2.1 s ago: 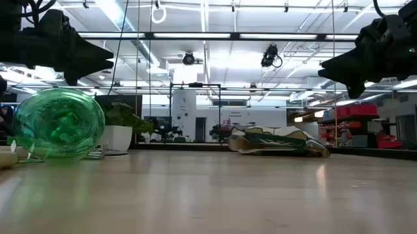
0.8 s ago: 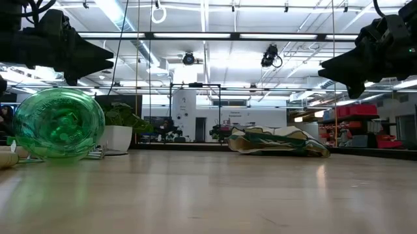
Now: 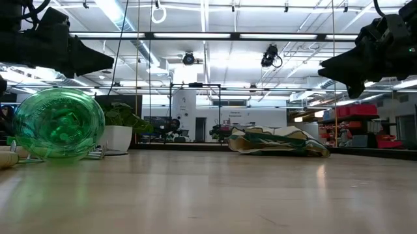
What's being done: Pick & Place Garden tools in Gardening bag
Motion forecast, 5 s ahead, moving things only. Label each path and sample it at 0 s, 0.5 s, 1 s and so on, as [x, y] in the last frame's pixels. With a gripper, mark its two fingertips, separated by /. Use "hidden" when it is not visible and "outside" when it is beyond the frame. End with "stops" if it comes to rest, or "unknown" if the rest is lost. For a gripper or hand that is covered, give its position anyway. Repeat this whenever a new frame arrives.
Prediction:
robot's right gripper: [321, 64]/[318, 72] [320, 36]/[319, 44] [287, 61]/[290, 64] [260, 94]/[264, 94] [251, 124]/[254, 122] [250, 129]/[256, 124] [243, 130]/[250, 123] [244, 138]/[250, 129] [244, 136]/[250, 127] [246, 141]/[252, 130] [249, 138]/[256, 127]

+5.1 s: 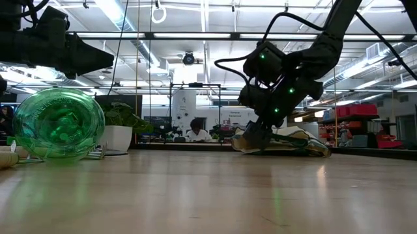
canvas gardening bag with green trim: [281, 142] [282, 142] [277, 141] [272, 139] [266, 137] [254, 126] [238, 109] [238, 93] [248, 85] [247, 91] [247, 103]
robot's right gripper: [249, 139]/[255, 128] [250, 138]/[256, 129] [252, 135]/[254, 133] [253, 131]/[253, 131] [237, 113]/[237, 113] [225, 97]/[225, 97] [215, 67]/[215, 67] [219, 42]/[219, 42] [225, 33]/[225, 33] [224, 39]/[224, 39] [221, 54]/[221, 54]

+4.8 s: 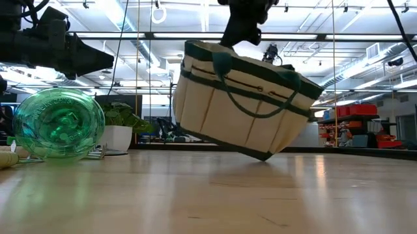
canvas gardening bag with green trim: [245, 99] [249, 109] [248, 118] stops
robot's left gripper: [112, 65]/[113, 60] [112, 65]/[113, 60] [112, 65]/[113, 60] [112, 65]/[113, 60] [113, 61]/[112, 54] [113, 58]/[112, 52] [113, 58]/[112, 51] [113, 57]/[112, 50] [113, 56]/[112, 49] [116, 54]/[116, 48] [143, 51]/[146, 47]
robot's right gripper: [222, 48]/[222, 48] [220, 62]/[220, 62] [217, 80]/[217, 80] [215, 83]/[215, 83] [215, 83]/[215, 83] [215, 83]/[215, 83] [214, 82]/[216, 85] [226, 69]/[228, 74] [242, 67]/[242, 72] [248, 72]/[249, 76] [250, 70]/[250, 75]

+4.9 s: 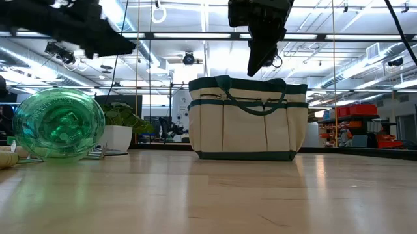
robot's left gripper: [134, 51]/[137, 47] [175, 58]/[177, 54] [201, 74]/[201, 69] [210, 86]/[209, 81] [210, 91]/[210, 85] [212, 104]/[212, 98] [213, 103]/[213, 98] [214, 103]/[214, 98] [214, 103]/[216, 98] [216, 102]/[217, 101] [213, 103]/[214, 103]
robot's right gripper: [249, 71]/[249, 75] [251, 70]/[251, 74] [251, 72]/[252, 75] [251, 73]/[251, 75] [251, 73]/[251, 75] [249, 74]/[249, 76] [248, 92]/[248, 93] [241, 99]/[241, 100] [241, 102]/[240, 102] [240, 99]/[240, 99] [239, 93]/[239, 93]

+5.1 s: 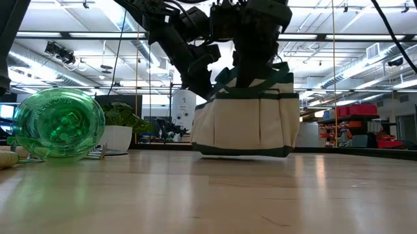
canvas gardening bag with green trim: [248, 112] [245, 111] [248, 112] [244, 114] [239, 114] stops
robot's left gripper: [213, 103]/[214, 103] [212, 103]/[213, 103] [212, 105]/[213, 104] [212, 103]/[213, 102] [211, 93]/[212, 92] [209, 86]/[211, 84] [205, 84]/[206, 82] [200, 72]/[201, 70] [189, 58]/[190, 56] [164, 55]/[163, 51] [138, 53]/[136, 48]
robot's right gripper: [239, 92]/[239, 92] [235, 86]/[235, 86] [239, 88]/[239, 90] [235, 85]/[234, 90] [231, 83]/[230, 90] [228, 82]/[227, 89] [226, 83]/[225, 89] [226, 82]/[225, 89] [225, 76]/[224, 82] [228, 61]/[227, 68] [231, 53]/[231, 60]

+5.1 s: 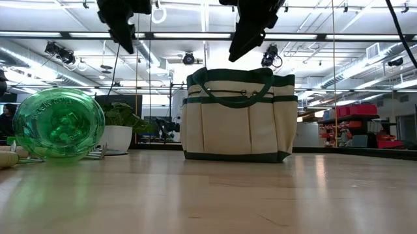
metal garden trowel: [91, 152] [91, 152] [91, 152] [91, 152] [91, 152] [91, 152] [92, 152] [93, 151] [98, 151] [102, 144] [111, 130]
robot's left gripper: [131, 53]/[129, 48] [103, 83]/[98, 79] [86, 117]/[81, 117] [84, 126]/[79, 126] [75, 141]/[68, 141] [73, 145]/[65, 145] [71, 148]/[63, 149] [68, 156]/[60, 156] [67, 154]/[64, 155] [74, 143]/[72, 143] [96, 114]/[93, 114]
robot's right gripper: [231, 53]/[231, 60] [231, 53]/[231, 60] [230, 53]/[230, 60] [228, 51]/[228, 59] [225, 49]/[225, 57] [223, 48]/[223, 56] stops

